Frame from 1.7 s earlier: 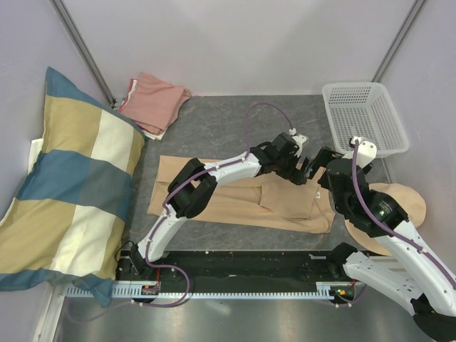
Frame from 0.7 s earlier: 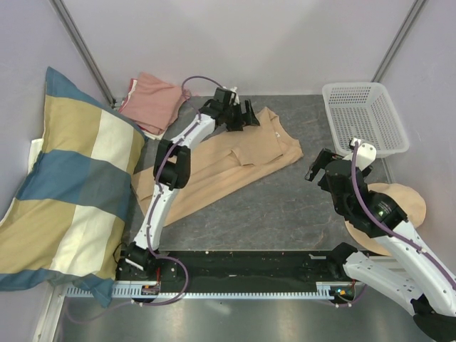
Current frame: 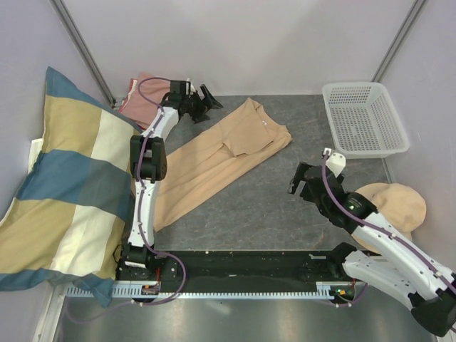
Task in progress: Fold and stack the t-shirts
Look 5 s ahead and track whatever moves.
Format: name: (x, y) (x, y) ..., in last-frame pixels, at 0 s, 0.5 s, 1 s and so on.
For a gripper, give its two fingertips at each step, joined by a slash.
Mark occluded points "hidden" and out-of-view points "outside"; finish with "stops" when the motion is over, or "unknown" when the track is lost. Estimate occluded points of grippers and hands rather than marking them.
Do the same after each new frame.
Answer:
tan t-shirt: (211, 162) (211, 162) (211, 162) (211, 162) (211, 162) (218, 165) (239, 177) (256, 185) (260, 186) stops
robot's left gripper: (211, 117)/(223, 107) (202, 104)/(218, 98) (196, 120)/(212, 113) (192, 114)/(209, 108) (191, 116)/(208, 110) (190, 118)/(207, 111) (191, 118)/(208, 111) (193, 126)/(209, 119) (206, 133)/(223, 127) (232, 138)/(248, 135) (224, 126)/(241, 123)
robot's right gripper: (291, 182)/(316, 189) (242, 209)/(264, 213) (192, 210)/(211, 216) (184, 209)/(194, 213) (186, 207)/(192, 209) (206, 210)/(206, 210) (257, 221)/(257, 221) (294, 222)/(295, 223) (287, 201)/(304, 208) (299, 191)/(317, 198) (297, 192)/(315, 199)

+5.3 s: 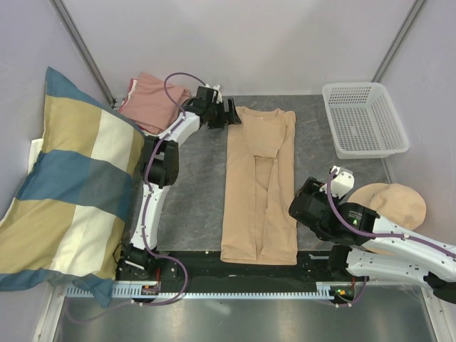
tan t-shirt: (260, 186) (260, 186) (258, 184) (253, 177) stops
robot's left gripper: (225, 127)/(241, 123) (231, 126)/(234, 126) (230, 125)/(230, 125) (216, 121)/(222, 118) (205, 126)/(220, 118) (256, 157)/(271, 156) (256, 160)/(269, 159) (258, 162)/(267, 162) (261, 166)/(262, 166) (259, 169)/(260, 169) (248, 170)/(264, 168)

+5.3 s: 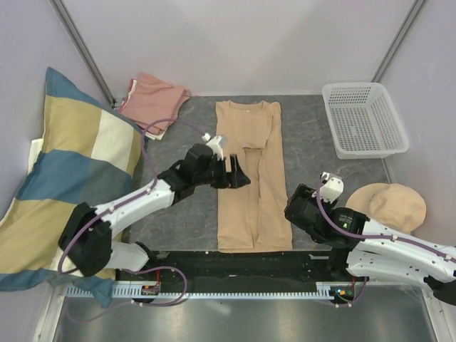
tan t-shirt: (253, 177) (253, 177) (253, 177) (253, 177) (252, 177) (252, 178) (250, 180) (247, 183) (245, 185) (244, 170) (243, 159)
robot's left gripper: (234, 180)/(250, 181) (212, 222)/(229, 222) (210, 238)/(227, 238) (211, 241)/(228, 240) (217, 239)/(230, 238) (223, 240)/(225, 240) (222, 244)/(222, 244) (218, 251)/(218, 251) (212, 246)/(212, 246) (222, 217)/(222, 217) (221, 162)/(221, 162)
robot's right gripper: (289, 199)/(309, 207) (281, 219)/(302, 225) (279, 233)/(300, 238) (281, 238)/(298, 243) (281, 239)/(294, 243) (283, 241)/(289, 242) (285, 244)/(285, 244) (286, 245)/(286, 245) (277, 250)/(277, 250) (271, 213)/(271, 213) (268, 175)/(268, 175)

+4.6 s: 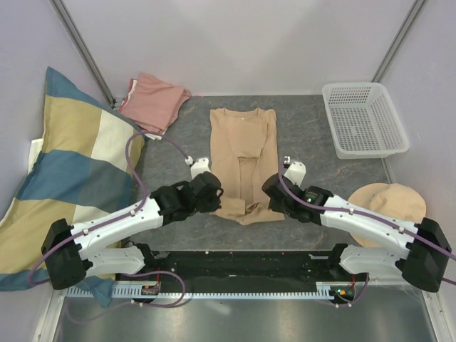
tan t-shirt: (244, 165) (243, 157) stops
robot's left gripper: (219, 200)/(219, 200) (225, 158)/(225, 158) (220, 164)/(220, 164) (212, 169)/(212, 169) (212, 165)/(212, 165) (189, 138)/(211, 135) (187, 175)/(208, 171) (195, 190)/(216, 186) (198, 192)/(219, 189) (198, 189)/(219, 186) (202, 185)/(220, 183)
robot's right gripper: (273, 201)/(273, 201) (269, 170)/(269, 170) (272, 168)/(272, 168) (275, 169)/(275, 169) (274, 163)/(274, 163) (278, 140)/(294, 145) (275, 166)/(292, 170) (272, 190)/(289, 194) (270, 198)/(286, 201) stops

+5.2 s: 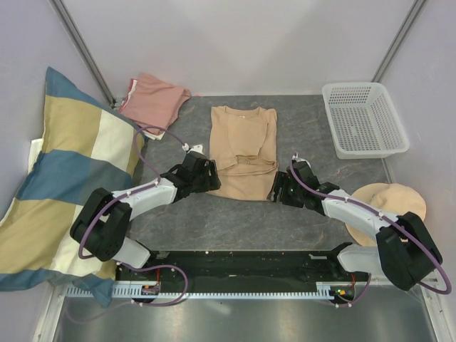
tan t-shirt: (243, 154) (243, 154) (243, 154) (243, 154) (243, 154) (243, 154) (243, 156) (241, 169) (239, 179) (237, 174) (236, 165)
robot's left gripper: (204, 185)/(220, 183) (205, 190)/(218, 188) (206, 192)/(217, 191) (207, 192)/(216, 191) (207, 192)/(216, 191) (207, 192)/(216, 191) (212, 194)/(214, 194) (214, 213)/(215, 213) (213, 228)/(214, 228) (213, 210)/(215, 209) (208, 183)/(209, 183)
robot's right gripper: (268, 197)/(284, 201) (268, 199)/(285, 203) (268, 200)/(285, 204) (269, 200)/(284, 203) (268, 196)/(281, 198) (272, 196)/(277, 197) (274, 196)/(274, 196) (277, 212)/(277, 212) (281, 222)/(281, 222) (272, 197)/(272, 197) (266, 173)/(266, 173)

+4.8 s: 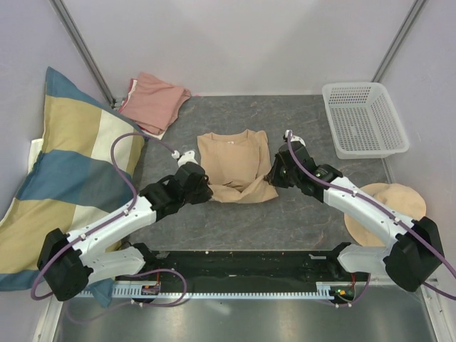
tan t-shirt: (236, 167) (236, 162) (235, 153) (232, 146) (231, 149) (230, 160) (231, 172) (234, 184) (234, 175) (232, 165) (232, 157)
robot's left gripper: (210, 192)/(211, 192) (211, 164)/(212, 163) (207, 151)/(208, 151) (209, 137)/(210, 137) (206, 155)/(208, 154) (201, 190)/(203, 189) (212, 225)/(213, 224) (211, 233)/(212, 233) (215, 202)/(216, 201) (205, 157)/(206, 157) (210, 137)/(211, 136)
robot's right gripper: (267, 179)/(267, 179) (265, 160)/(265, 160) (260, 138)/(260, 138) (254, 126)/(254, 126) (258, 145)/(258, 145) (262, 180)/(262, 180) (264, 211)/(264, 211) (275, 216)/(275, 216) (262, 188)/(262, 188) (256, 146)/(256, 146) (252, 127)/(252, 127)

